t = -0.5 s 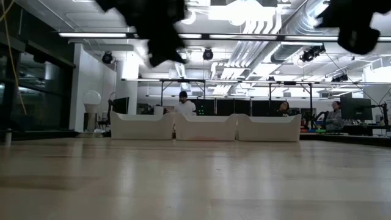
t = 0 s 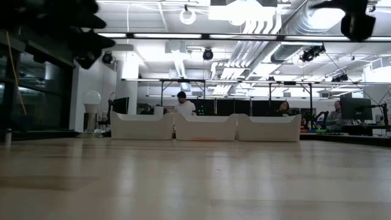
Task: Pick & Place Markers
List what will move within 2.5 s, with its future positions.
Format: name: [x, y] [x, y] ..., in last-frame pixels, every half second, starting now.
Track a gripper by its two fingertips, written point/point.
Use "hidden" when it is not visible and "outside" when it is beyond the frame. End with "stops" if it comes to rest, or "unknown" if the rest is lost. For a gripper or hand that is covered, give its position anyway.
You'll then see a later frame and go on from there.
robot's left gripper: [114, 41]/[106, 24] [83, 27]/[71, 11] [89, 33]/[80, 17] [91, 38]/[84, 24] [91, 42]/[84, 28] [91, 42]/[84, 28]
robot's right gripper: outside/[311, 6] outside outside [327, 7]/[327, 7] [314, 36]/[313, 38] [314, 36]/[313, 38]

